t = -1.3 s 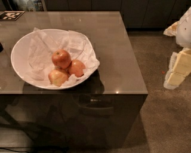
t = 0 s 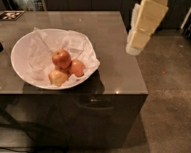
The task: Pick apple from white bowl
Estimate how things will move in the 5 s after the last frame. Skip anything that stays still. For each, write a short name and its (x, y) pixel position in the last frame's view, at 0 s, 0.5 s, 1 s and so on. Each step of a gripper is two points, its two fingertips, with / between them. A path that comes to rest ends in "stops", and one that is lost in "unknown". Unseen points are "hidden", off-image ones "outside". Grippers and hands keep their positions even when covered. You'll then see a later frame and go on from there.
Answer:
robot gripper with yellow fingers: (132, 52)/(130, 0) (123, 49)/(120, 0) (113, 45)/(111, 0) (104, 48)/(103, 4) (95, 51)/(95, 8) (85, 55)/(84, 14) (73, 61)/(70, 22) (71, 64)/(68, 27) (69, 68)/(67, 32) (67, 72)/(65, 37) (67, 74)/(64, 39)

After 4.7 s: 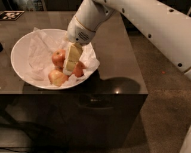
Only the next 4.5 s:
red apple: (61, 58) (61, 58) (61, 58) (61, 58) (61, 58) (61, 58) (61, 58) (61, 55) (60, 48) (51, 34)
robot gripper with yellow fingers: (67, 73)/(65, 39) (66, 73)/(64, 39) (65, 73)/(62, 39) (64, 74)/(62, 42) (63, 73)/(61, 45) (62, 71)/(61, 47) (61, 69)/(61, 49) (60, 65)/(60, 47) (60, 59)/(60, 40) (53, 47)/(53, 26)

